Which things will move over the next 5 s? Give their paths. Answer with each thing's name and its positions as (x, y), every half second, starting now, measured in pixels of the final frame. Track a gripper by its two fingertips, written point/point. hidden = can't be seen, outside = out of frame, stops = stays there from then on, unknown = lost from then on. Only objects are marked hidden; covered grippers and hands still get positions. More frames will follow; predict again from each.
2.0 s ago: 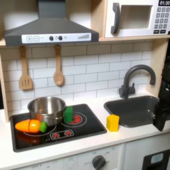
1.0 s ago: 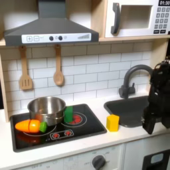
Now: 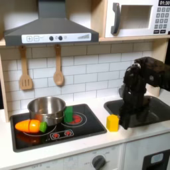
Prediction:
black robot gripper: (126, 129)/(142, 123) (118, 123)/(134, 116) (114, 120)/(129, 112) (114, 120)/(129, 112) (100, 114)/(114, 107) (91, 111)/(104, 104) (85, 106)/(97, 98) (82, 101)/(94, 92) (78, 95)/(91, 86) (75, 90)/(87, 80) (73, 89)/(85, 79)

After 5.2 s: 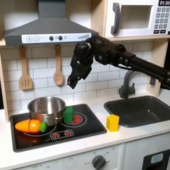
black robot gripper: (73, 89)/(84, 79) (72, 87)/(83, 78) (64, 80)/(74, 70) (64, 70)/(75, 61) (64, 67)/(73, 59) (64, 63)/(70, 58) (64, 59)/(68, 57) (64, 56)/(66, 55) (64, 51)/(65, 50) (62, 49)/(64, 48) (62, 48)/(63, 47)

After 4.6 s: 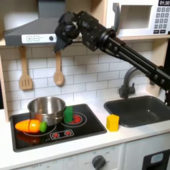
black robot gripper: (62, 49)/(63, 48) (62, 48)/(63, 47) (60, 47)/(62, 45) (59, 46)/(61, 45) (61, 48)/(63, 47) (67, 52)/(69, 51) (72, 63)/(73, 62) (75, 72)/(77, 71) (81, 81)/(83, 80) (83, 88)/(85, 87) (82, 92)/(86, 89)

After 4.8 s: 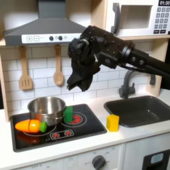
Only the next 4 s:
black robot gripper: (83, 91)/(85, 90) (80, 93)/(88, 88) (77, 95)/(90, 87) (75, 96)/(91, 86) stops

